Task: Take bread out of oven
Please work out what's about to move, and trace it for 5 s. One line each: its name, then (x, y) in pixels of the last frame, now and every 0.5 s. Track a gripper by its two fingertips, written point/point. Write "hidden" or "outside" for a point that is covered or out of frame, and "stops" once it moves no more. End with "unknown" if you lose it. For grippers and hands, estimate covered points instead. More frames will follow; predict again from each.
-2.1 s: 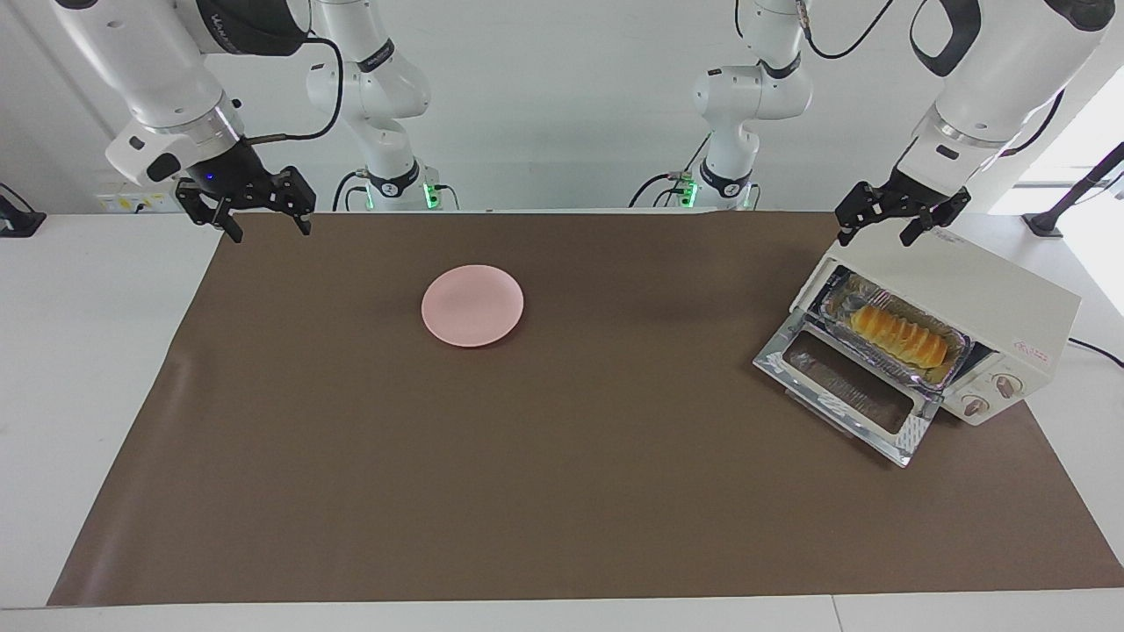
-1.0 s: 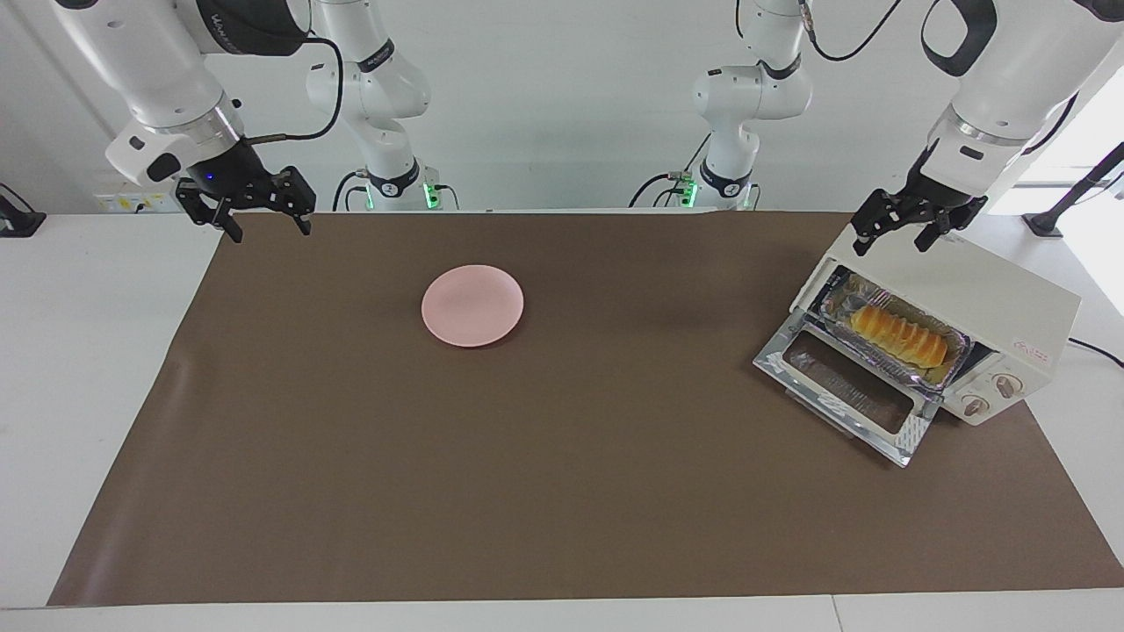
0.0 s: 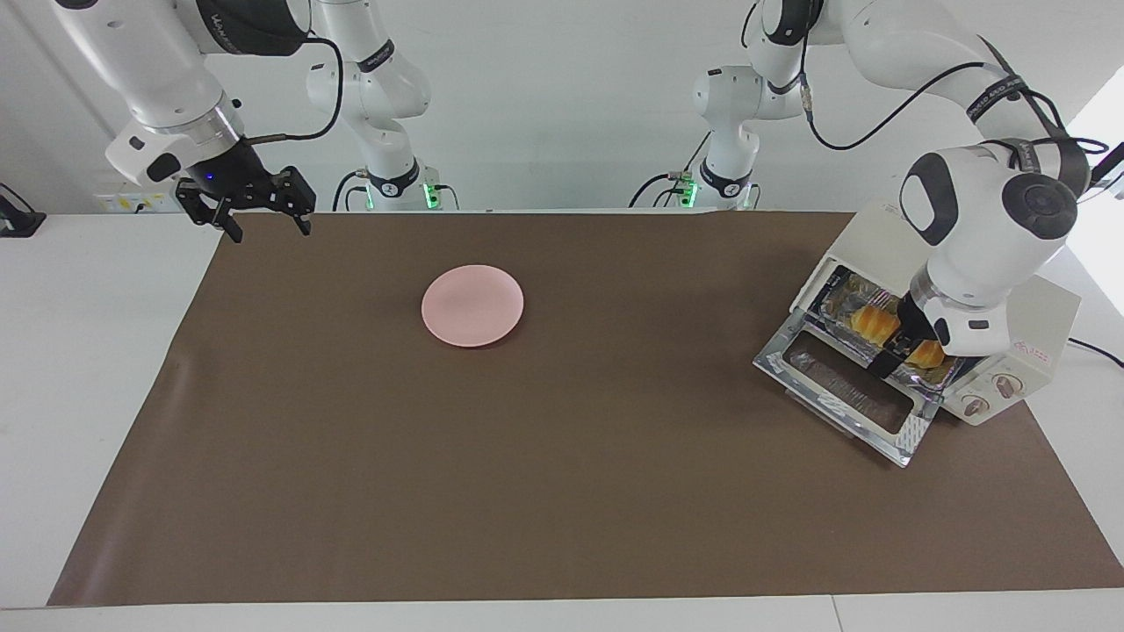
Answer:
foil tray: (892, 332) (892, 332) (892, 332) (882, 352) (744, 363) (652, 362) (636, 365) stops
yellow ridged bread: (899, 335) (899, 335) (899, 335) (894, 359) (743, 372) (650, 372) (636, 377) stops
robot's left gripper: (862, 368)/(889, 332) (843, 368)/(867, 334) (843, 366)/(856, 347) (841, 361)/(842, 360) (689, 364)/(690, 364) (608, 352)/(608, 352) (599, 355)/(633, 350) (768, 298)/(819, 280) (805, 225)/(857, 207) (821, 230)/(871, 214) (822, 241)/(872, 226)
robot's right gripper: (242, 237)/(305, 230) (242, 237)/(305, 230) (242, 237)/(305, 230) (242, 237)/(305, 230) (241, 237)/(305, 230) (239, 233)/(302, 227) (242, 231)/(304, 224) (258, 234)/(321, 229) (412, 257)/(470, 260) (540, 309)/(589, 320) (570, 345)/(616, 358)

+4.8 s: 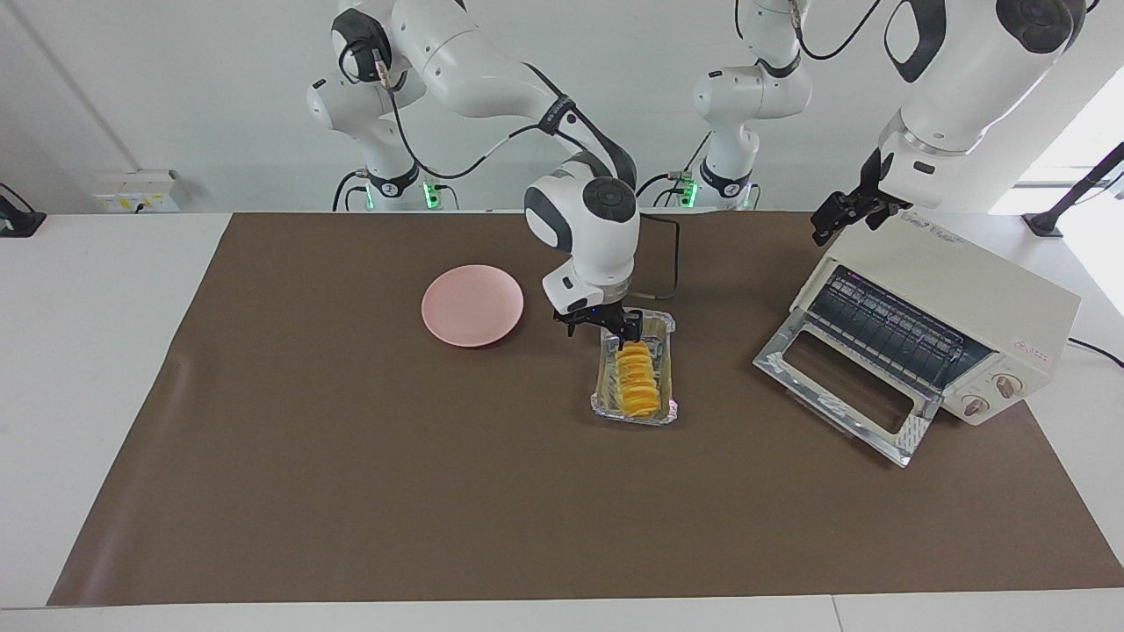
foil tray: (636, 365) (636, 365) (624, 367) (616, 379) (567, 398) (469, 438) (431, 454) stops
yellow ridged bread: (636, 377) (636, 377) (626, 377) (612, 389) (564, 409) (470, 450) (437, 466) stops
robot's right gripper: (573, 335)/(619, 348) (576, 352)/(608, 362) (591, 361)/(592, 361) (586, 364)/(587, 364) (497, 385)/(498, 385) (398, 444)/(399, 444) (392, 445)/(409, 445) (377, 423)/(431, 419) (388, 433)/(442, 433) (397, 448)/(450, 448) (382, 442)/(438, 442)

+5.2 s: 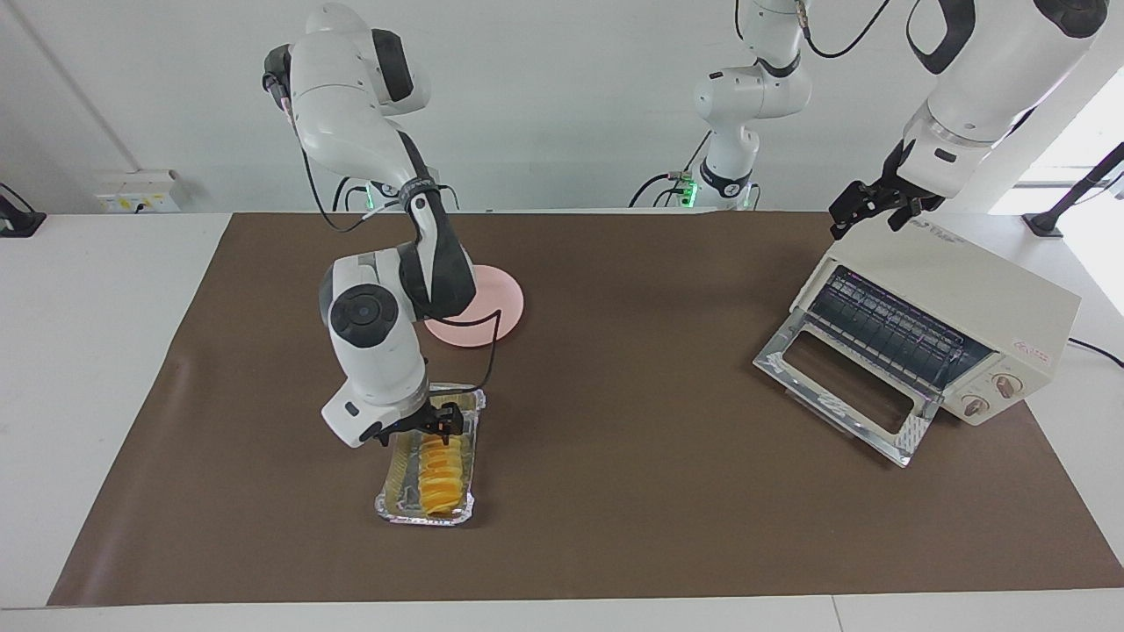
yellow ridged bread: (441, 469) (441, 469) (440, 470) (435, 473) (428, 468) (441, 364) (461, 309) (466, 306) stops
robot's right gripper: (388, 441)/(444, 440) (404, 446)/(458, 447) (419, 456)/(454, 457) (433, 457)/(439, 458) (422, 442)/(427, 442) (437, 348)/(442, 348) (466, 270)/(470, 270) (466, 291)/(470, 291) (468, 308)/(479, 308) (442, 291)/(489, 292) (345, 276)/(403, 271)

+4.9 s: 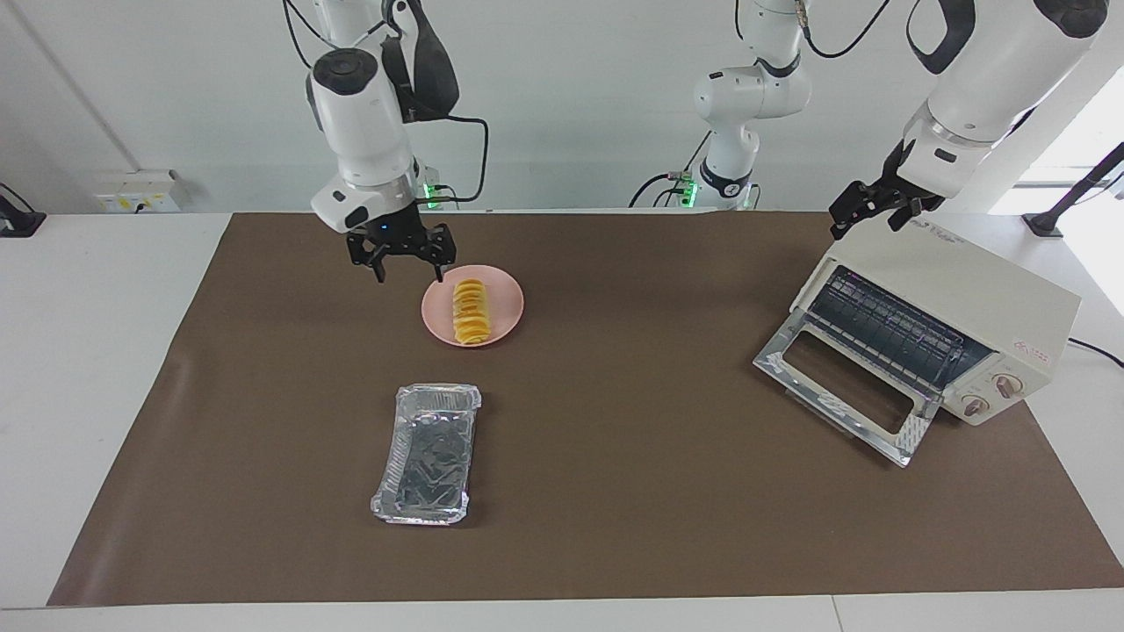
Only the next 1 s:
robot's right gripper: (375, 278)/(430, 277) (303, 242)/(364, 234) (263, 191)/(327, 184)

